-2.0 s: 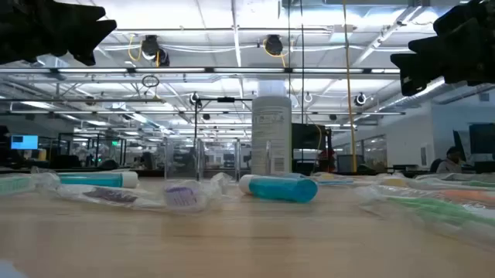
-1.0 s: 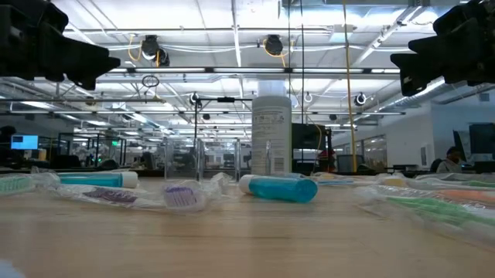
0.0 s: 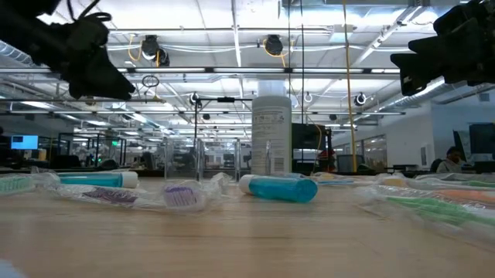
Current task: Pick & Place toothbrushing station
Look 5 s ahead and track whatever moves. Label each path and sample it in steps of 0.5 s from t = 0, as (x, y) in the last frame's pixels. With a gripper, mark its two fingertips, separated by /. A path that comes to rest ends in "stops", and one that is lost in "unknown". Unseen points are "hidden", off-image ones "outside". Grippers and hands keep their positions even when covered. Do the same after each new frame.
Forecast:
wrapped white and grey toothbrush: (87, 173) (87, 173) (87, 173) (87, 173) (87, 173) (87, 173) (89, 172) (94, 171) (111, 166) (178, 93) (200, 72)
robot's left gripper: (133, 98)/(137, 92) (115, 145)/(125, 145) (110, 152)/(122, 151) (103, 170)/(115, 170) (102, 182)/(114, 183) (132, 169)/(143, 166) (118, 177)/(129, 176) (115, 185)/(119, 185) (154, 165)/(154, 165) (198, 76)/(199, 75) (218, 56)/(218, 55)

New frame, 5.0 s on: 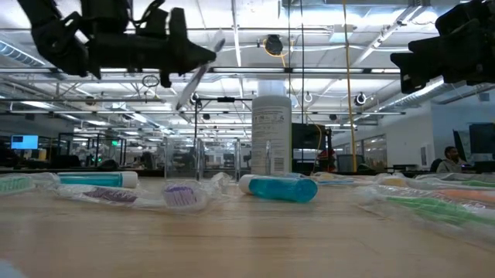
wrapped white and grey toothbrush: (200, 72) (210, 115) (202, 124) (195, 133) (189, 140) stops
clear plastic organizer: (218, 159) (218, 159) (213, 159) (209, 159) stops
robot's left gripper: (218, 56)/(218, 55) (227, 101)/(228, 100) (213, 126)/(216, 125) (214, 125)/(217, 125) (192, 123)/(200, 122) (191, 91)/(195, 85) (172, 106)/(172, 100) (142, 118)/(139, 111) (138, 158)/(135, 154) (143, 158)/(139, 154) (138, 167)/(132, 161)

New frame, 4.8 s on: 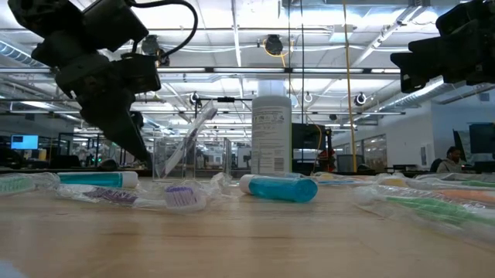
small blue mouthwash bottle: (97, 180) (97, 179) (102, 173) (161, 115) (205, 108) (207, 134) (204, 144) (202, 154) (202, 156) (202, 157) (206, 157)
robot's left gripper: (147, 159)/(142, 153) (117, 183)/(112, 180) (121, 193)/(119, 192) (194, 116)/(195, 111) (223, 98)/(228, 96) (228, 131)/(234, 130) (227, 134)/(235, 133) (228, 118)/(236, 116) (196, 114)/(199, 116) (195, 132)/(199, 136) (196, 128)/(202, 131)

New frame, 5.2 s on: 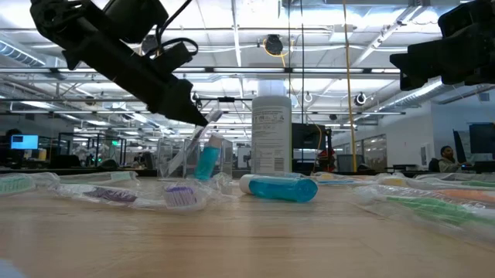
wrapped white and grey toothbrush: (193, 141) (193, 141) (190, 142) (187, 143) (185, 143) (181, 143) (179, 143) (179, 143) (179, 143) (176, 142) (172, 141)
small blue mouthwash bottle: (208, 158) (208, 158) (205, 158) (203, 158) (200, 158) (197, 159) stops
clear plastic organizer: (207, 159) (207, 159) (204, 159) (202, 160) (200, 160) (196, 160) stops
robot's left gripper: (202, 121)/(208, 123) (214, 111)/(219, 112) (221, 132)/(226, 137) (214, 132)/(221, 137) (210, 133)/(218, 138) (206, 133)/(214, 138) (192, 113)/(200, 117) (205, 124)/(204, 129) (203, 128)/(196, 132) (204, 140)/(194, 144) (208, 142)/(197, 146)

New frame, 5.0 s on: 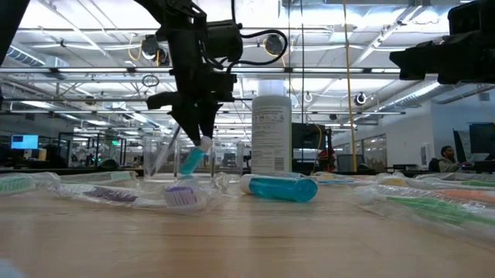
wrapped white and grey toothbrush: (172, 141) (175, 141) (178, 141) (183, 141) (191, 141) (199, 141) stops
small blue mouthwash bottle: (196, 156) (200, 157) (204, 158) (210, 158) (220, 158) (230, 158) (230, 152) (230, 134) (234, 137) (227, 126) (231, 131)
clear plastic organizer: (193, 159) (198, 159) (202, 159) (208, 159) (217, 159) (226, 158) stops
robot's left gripper: (208, 142)/(197, 146) (217, 141)/(206, 144) (217, 142)/(210, 143) (216, 142)/(212, 143) (223, 143)/(216, 143) (239, 148)/(233, 147) (241, 146)/(237, 145) (239, 122)/(238, 121) (242, 124)/(243, 123) (231, 112)/(235, 110) (233, 119)/(238, 116)

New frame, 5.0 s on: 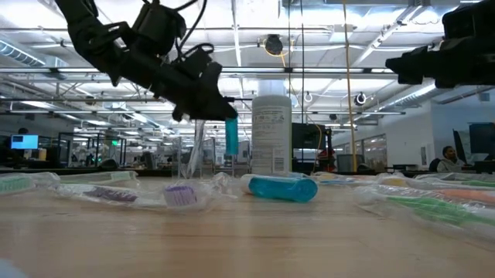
small blue mouthwash bottle: (231, 131) (225, 145) (222, 151) stops
robot's left gripper: (233, 119)/(238, 116) (228, 133)/(233, 131) (225, 138)/(230, 137) (223, 139)/(232, 136) (217, 101)/(225, 97) (201, 51)/(206, 47) (203, 47)/(207, 48) (203, 44)/(208, 45) (203, 46)/(207, 48) (201, 55)/(205, 56) (198, 64)/(202, 64)
robot's right gripper: (401, 70)/(388, 72) (396, 73)/(385, 75) (396, 73)/(385, 75) (396, 73)/(385, 75) (396, 71)/(385, 74) (374, 82)/(369, 88) (341, 104)/(339, 108) (342, 159)/(343, 162) (338, 175)/(338, 176) (331, 174)/(332, 174) (335, 181)/(336, 180)

